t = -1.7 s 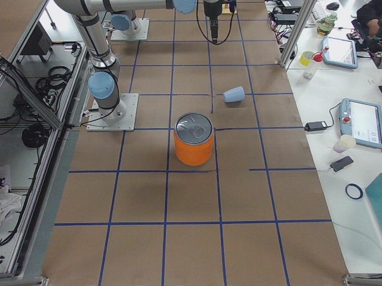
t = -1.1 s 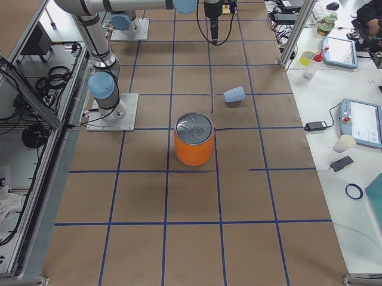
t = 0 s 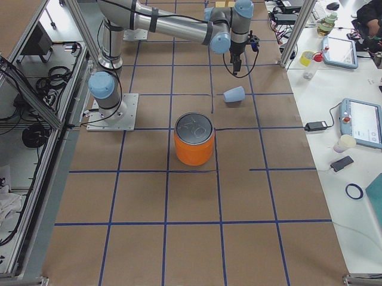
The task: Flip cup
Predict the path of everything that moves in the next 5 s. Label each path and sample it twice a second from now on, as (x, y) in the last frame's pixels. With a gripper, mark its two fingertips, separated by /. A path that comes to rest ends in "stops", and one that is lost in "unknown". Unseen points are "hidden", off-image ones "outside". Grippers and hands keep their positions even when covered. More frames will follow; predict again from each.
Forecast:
light blue cup: (234, 95) (234, 95) (234, 95) (235, 92) (234, 85) (232, 71) (229, 57) (225, 52) (220, 52) stops
robot's right gripper: (232, 65)/(235, 76) (233, 83)/(237, 94) (233, 90)/(236, 100) (233, 90)/(237, 99) (235, 82)/(243, 89) (234, 64)/(246, 66) (226, 53)/(238, 52) (218, 51)/(229, 48) (213, 53)/(226, 50) (220, 42)/(234, 41) (224, 34)/(240, 36)

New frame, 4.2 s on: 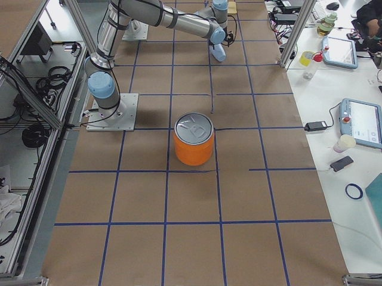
light blue cup: (218, 52) (219, 52) (221, 51) (221, 51) (221, 51) (221, 51) (221, 51) (221, 51) (222, 51) (222, 51) (225, 47)
robot's left gripper: outside outside outside (216, 3)/(218, 4) (222, 18)/(226, 15) (221, 31)/(225, 28) (221, 38)/(224, 33) (219, 43)/(222, 39) (219, 47)/(223, 42) (222, 47)/(225, 43) (225, 45)/(225, 45)
robot's right gripper: (214, 50)/(227, 48) (223, 39)/(238, 39) (222, 33)/(237, 38) (216, 30)/(225, 39) (210, 26)/(213, 38) (209, 27)/(210, 39) stops

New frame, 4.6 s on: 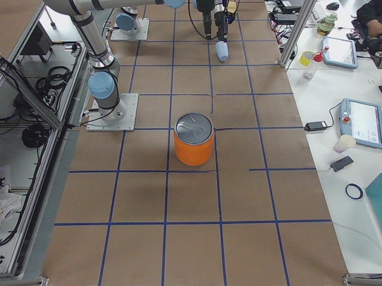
light blue cup: (222, 51) (225, 46) (228, 42) (231, 38) (230, 28) (227, 17) (228, 18) (230, 19) (231, 20) stops
robot's left gripper: (223, 47)/(226, 43) (225, 45)/(225, 45) (228, 40)/(229, 40) (233, 33)/(234, 33) (234, 25)/(234, 25) (228, 18)/(228, 18) (228, 19)/(228, 19) (230, 19)/(230, 20) (231, 21)/(231, 22) (230, 20)/(230, 25) (228, 10)/(228, 17)

